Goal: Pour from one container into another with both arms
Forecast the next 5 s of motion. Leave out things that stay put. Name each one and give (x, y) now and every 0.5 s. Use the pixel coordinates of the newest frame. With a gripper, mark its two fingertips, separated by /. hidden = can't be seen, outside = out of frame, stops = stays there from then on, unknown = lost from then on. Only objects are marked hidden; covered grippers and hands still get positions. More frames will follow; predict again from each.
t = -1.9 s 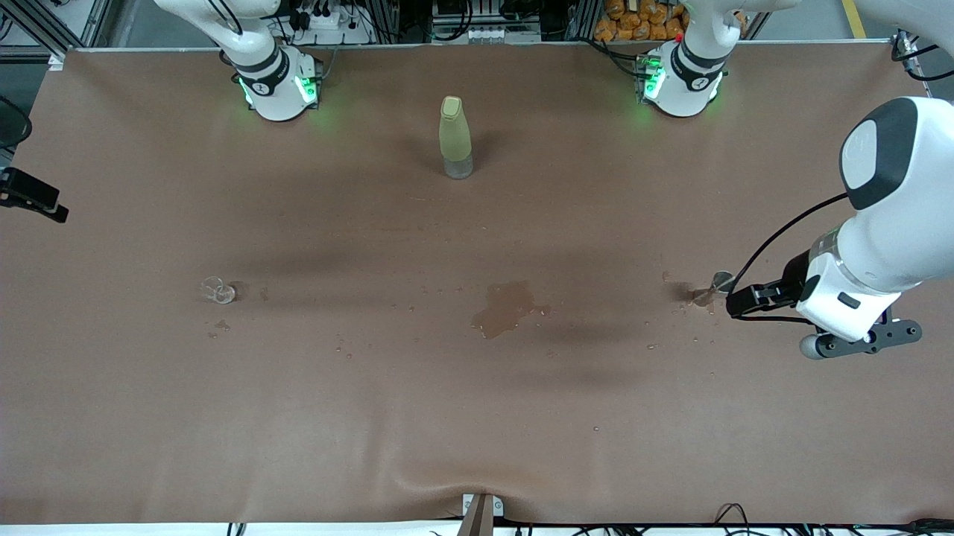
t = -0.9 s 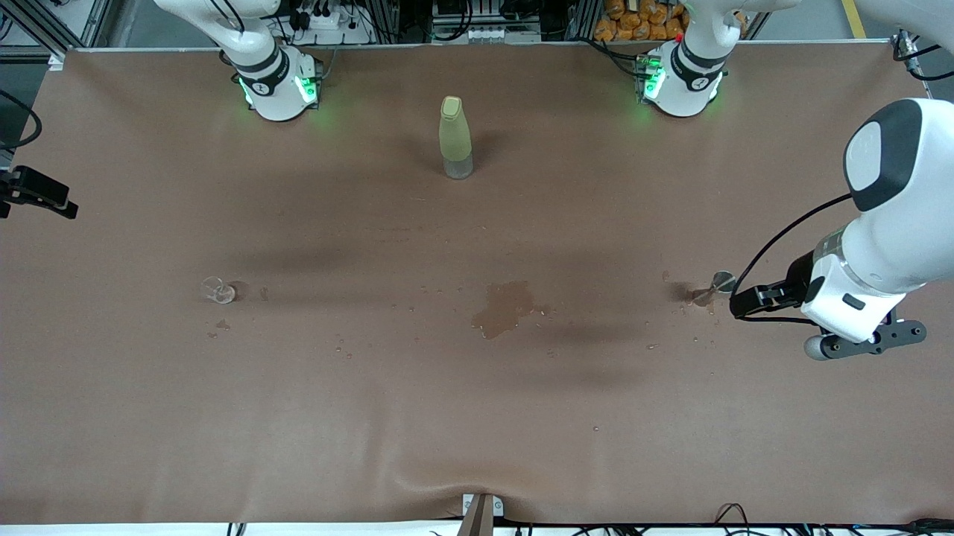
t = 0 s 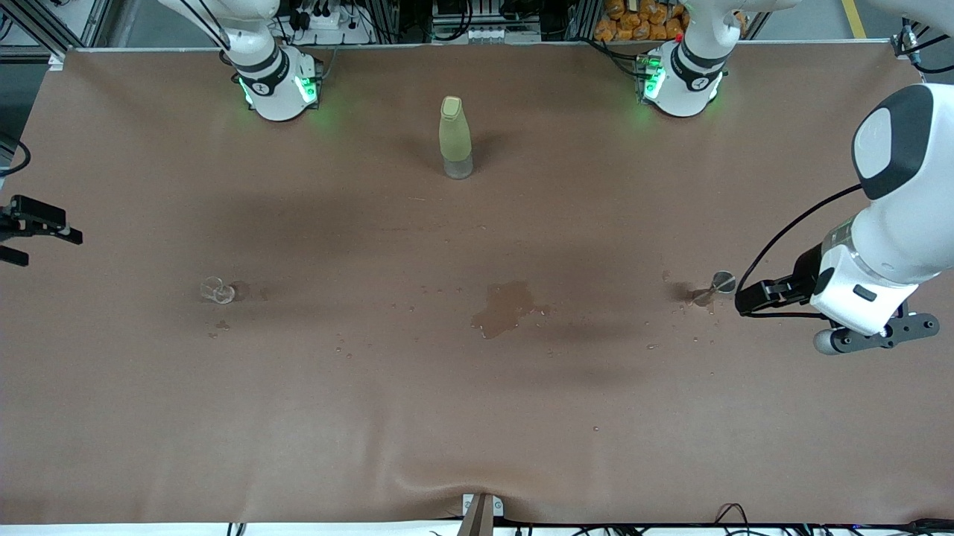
small clear glass: (219, 290) (219, 290) (219, 290) (219, 290) (219, 290) (219, 290) (219, 290) (218, 294) (218, 299) (218, 311) (232, 323)
robot's left gripper: (743, 310)/(797, 300) (742, 308)/(796, 298) (766, 305)/(823, 308) (798, 319)/(848, 342) (799, 310)/(828, 353) (770, 279)/(776, 325) (761, 264)/(758, 306) (744, 265)/(740, 303) (720, 268)/(717, 304) (710, 272)/(708, 308) (704, 277)/(702, 307)
robot's right gripper: (29, 259)/(80, 239) (64, 280)/(99, 249) (113, 305)/(129, 263) (145, 314)/(159, 273) (179, 313)/(191, 275) (197, 312)/(208, 275) (209, 313)/(219, 278) (215, 310)/(222, 285) (218, 308)/(223, 288) (214, 322)/(220, 302) (229, 334)/(233, 311)

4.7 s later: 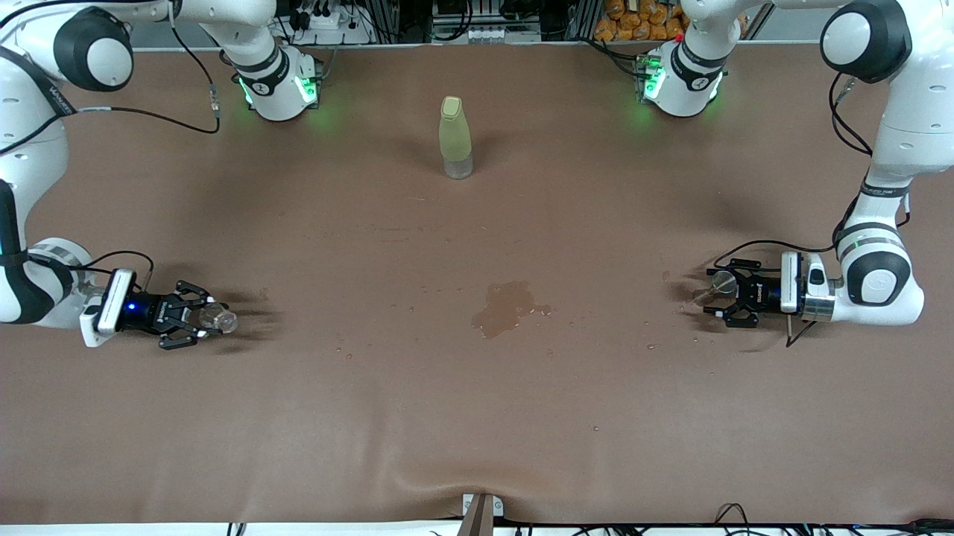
small clear glass: (218, 319) (244, 327) (271, 335) (291, 322) (310, 280) (346, 257) (368, 252) (382, 254) (403, 261) (427, 269) (432, 281)
metal jigger: (715, 289) (715, 289) (715, 290) (721, 299) (713, 315) (644, 330) (548, 330) (473, 317) (439, 307) stops
robot's left gripper: (706, 274)/(703, 309) (705, 277)/(703, 307) (704, 282)/(703, 302) (715, 298)/(715, 307) (707, 319)/(708, 328) (633, 334)/(634, 345) (533, 336)/(534, 346) (460, 318)/(461, 328) (433, 309)/(434, 318) stops
robot's right gripper: (220, 330)/(226, 308) (234, 339)/(239, 315) (267, 350)/(271, 324) (296, 340)/(300, 313) (310, 291)/(315, 265) (353, 270)/(357, 244) (376, 262)/(378, 236) (390, 264)/(393, 237) (412, 275)/(416, 249) (436, 279)/(441, 254) (440, 294)/(445, 270)

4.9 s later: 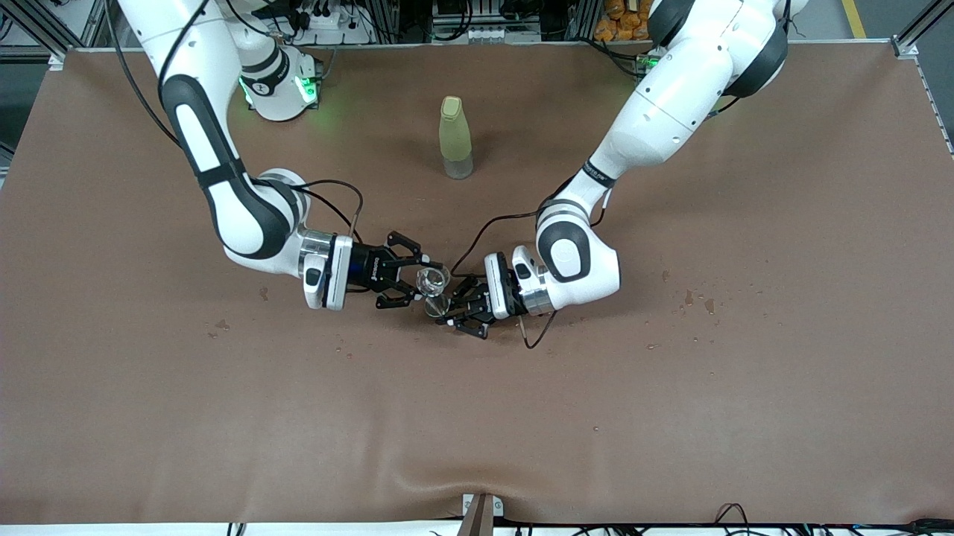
small clear glass: (431, 280) (434, 284) (435, 281) (437, 278) (442, 280) (445, 283) (443, 288) (439, 293) (402, 308) (297, 328) (217, 304)
metal jigger: (438, 308) (438, 308) (438, 308) (438, 308) (438, 308) (438, 308) (438, 308) (440, 309) (469, 337) (545, 348) (644, 325)
robot's left gripper: (435, 312)/(436, 321) (434, 313)/(435, 322) (434, 313)/(435, 323) (434, 314)/(436, 323) (435, 314)/(436, 323) (435, 314)/(436, 323) (435, 314)/(436, 324) (435, 315)/(436, 324) (459, 341)/(461, 350) (531, 350)/(532, 360) (632, 325)/(632, 335)
robot's right gripper: (440, 292)/(445, 267) (443, 294)/(447, 272) (443, 291)/(447, 275) (445, 289)/(447, 276) (447, 290)/(449, 281) (451, 292)/(451, 288) (450, 294)/(449, 295) (447, 298)/(446, 299) (421, 312)/(423, 302) (306, 344)/(312, 321) (214, 317)/(218, 295)

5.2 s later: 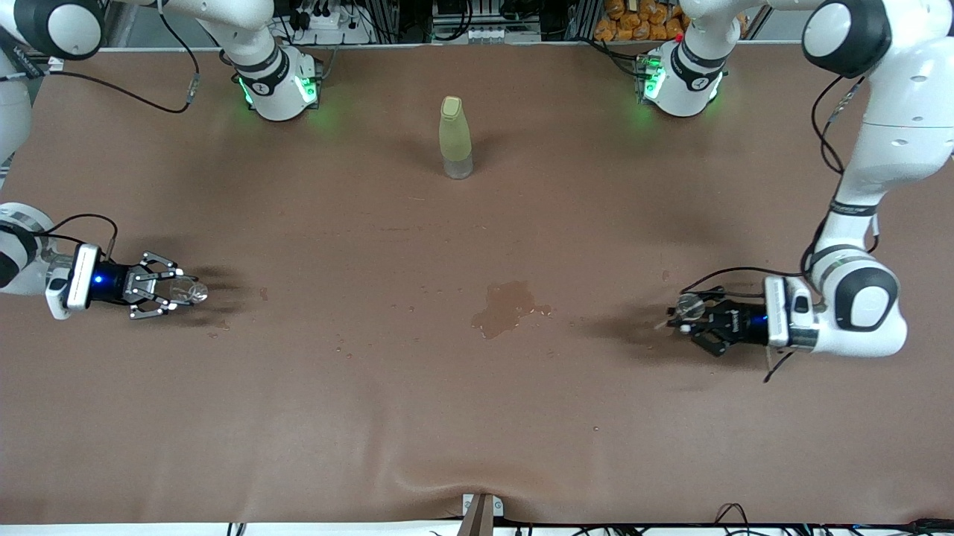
small clear glass: (189, 292) (212, 293) (220, 295) stops
metal jigger: (683, 314) (718, 292) stops
robot's left gripper: (666, 313)/(666, 323) (713, 290)/(714, 298) (715, 284)/(716, 293) (715, 279)/(718, 300) (730, 273)/(733, 302) (785, 279)/(789, 313) (793, 287)/(797, 332) (781, 281)/(790, 336) (806, 290)/(845, 325) (811, 313)/(860, 310) (842, 311)/(895, 300)
robot's right gripper: (192, 303)/(197, 281) (218, 304)/(221, 284) (213, 309)/(218, 277) (186, 322)/(191, 281) (145, 317)/(142, 271) (117, 304)/(128, 257) (113, 315)/(156, 283) (72, 248)/(130, 242) (27, 196)/(87, 197) (23, 196)/(84, 195) (14, 192)/(76, 192)

